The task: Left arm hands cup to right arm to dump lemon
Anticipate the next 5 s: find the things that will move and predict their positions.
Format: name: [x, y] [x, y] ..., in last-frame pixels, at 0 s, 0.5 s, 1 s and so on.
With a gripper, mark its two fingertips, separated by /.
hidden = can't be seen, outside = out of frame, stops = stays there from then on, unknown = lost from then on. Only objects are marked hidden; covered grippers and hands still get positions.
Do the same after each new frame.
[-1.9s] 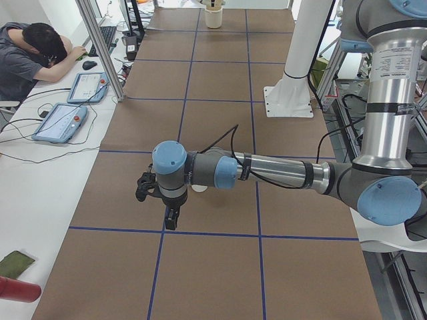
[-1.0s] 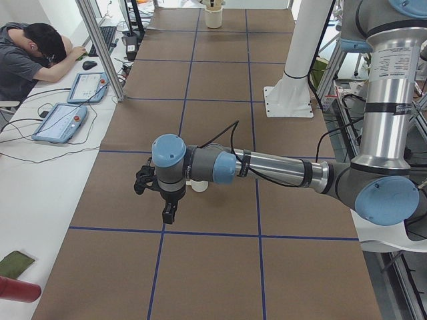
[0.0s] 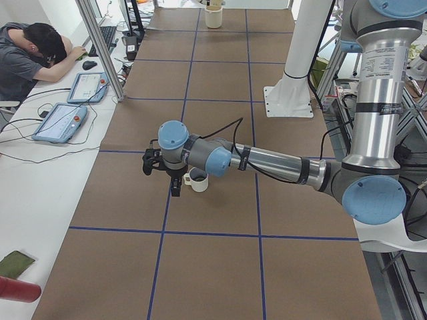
white mug with handle: [198, 180] [198, 180] [198, 180] [198, 180] [198, 177] [199, 173] [199, 170] [187, 146] [173, 122] [161, 101] [150, 97]
robot's left gripper: [177, 192]/[180, 171] [186, 185]/[185, 166] [194, 186]/[193, 168] [199, 189]/[198, 171] [198, 195]/[197, 178] [198, 189]/[198, 179] [200, 174]/[200, 174] [189, 142]/[189, 141] [175, 113]/[175, 112] [164, 100]/[163, 99] [154, 96]/[154, 95]
robot's right gripper: [209, 7]/[209, 2] [209, 7]/[209, 2] [209, 8]/[208, 4] [208, 9]/[207, 5] [209, 10]/[208, 5] [209, 10]/[208, 5] [208, 10]/[207, 6] [204, 9]/[201, 5] [190, 17]/[187, 12] [181, 32]/[177, 26] [183, 49]/[177, 43]

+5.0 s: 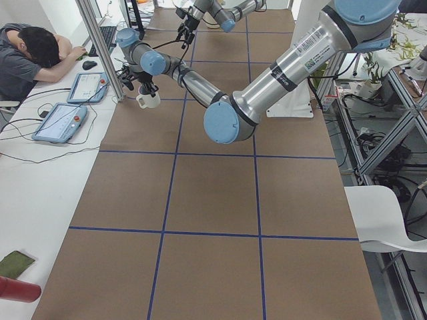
white mug with handle: [149, 97] [155, 90] [160, 82] [166, 75] [172, 72] [179, 68] [184, 66] [185, 66] [186, 65] [186, 65] [188, 62]
robot's left gripper: [154, 96]/[154, 96] [160, 88]/[159, 88] [166, 81]/[165, 81] [170, 73]/[170, 73] [179, 68]/[179, 68] [185, 66]/[184, 65] [189, 63]/[188, 63] [190, 63]/[189, 62] stops
robot's right gripper: [182, 48]/[177, 42] [188, 59]/[181, 51] [191, 64]/[184, 55] [192, 67]/[184, 58] stops

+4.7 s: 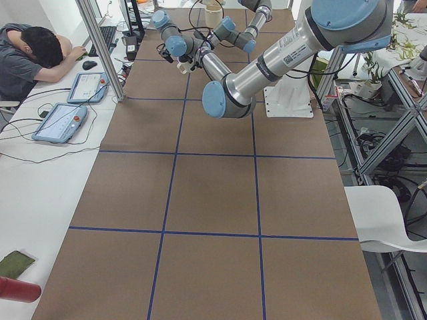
white mug with handle: [186, 65] [189, 59] [192, 53] [192, 41] [190, 22] [193, 11] [199, 7] [206, 2] stops
robot's left gripper: [191, 62]/[191, 62] [193, 63]/[188, 59] [189, 63]/[179, 54] [179, 67]/[168, 57] [175, 67]/[163, 58] [172, 66]/[161, 56] [171, 66]/[160, 56] [167, 66]/[156, 55] [160, 77]/[152, 62] [163, 99]/[158, 82] [168, 104]/[165, 88]
robot's right gripper: [191, 69]/[184, 60] [190, 69]/[184, 60] [190, 68]/[184, 59] [186, 51]/[182, 42] [189, 29]/[186, 21] [197, 18]/[194, 11] [203, 8]/[201, 6] [208, 6]/[207, 7] [210, 3]/[210, 6] stops

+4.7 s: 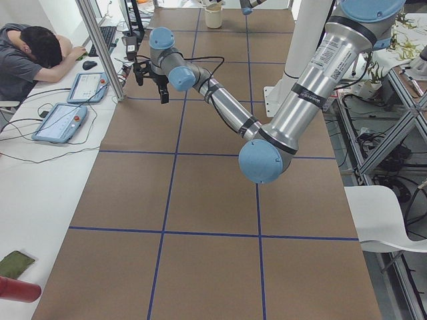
robot's left gripper: [163, 102]/[159, 85] [171, 104]/[169, 89] [175, 101]/[175, 88] [176, 101]/[175, 87] [175, 98]/[175, 85] [176, 89]/[175, 76] [176, 83]/[175, 70] stops
robot's right gripper: [210, 1]/[210, 5] [209, 1]/[210, 6] [211, 0]/[212, 7] outside/[211, 4] outside/[210, 1] outside outside outside outside outside outside

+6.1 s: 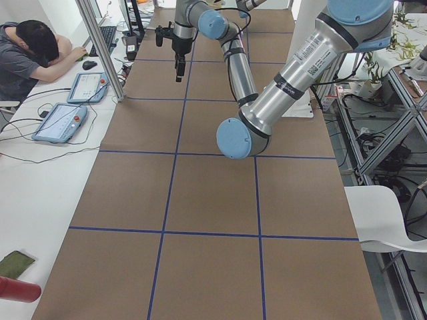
robot's left gripper: [178, 82]/[177, 70] [181, 83]/[180, 71] [185, 82]/[184, 70] [188, 75]/[186, 61] [188, 64]/[182, 49] [185, 56]/[180, 40] [183, 70]/[181, 53] [187, 70]/[183, 54] [186, 68]/[181, 52] [189, 66]/[184, 50] [192, 63]/[188, 48]
robot's right gripper: outside/[209, 1] outside/[203, 0] outside outside [177, 12]/[176, 7] [179, 36]/[178, 28] [184, 46]/[183, 37] [189, 54]/[188, 43] [191, 56]/[190, 45] [193, 58]/[191, 45] [193, 59]/[191, 46]

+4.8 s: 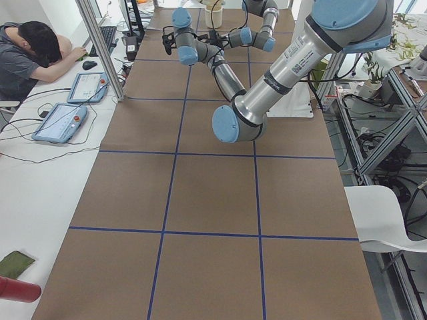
robot's left gripper: [191, 64]/[186, 48] [192, 63]/[188, 48] [194, 63]/[191, 50] [196, 62]/[193, 52] [196, 61]/[194, 53] [196, 59]/[195, 54] [196, 58]/[195, 54] [196, 57]/[196, 56] [194, 56]/[193, 55] [181, 56]/[181, 56] [159, 63]/[158, 62]

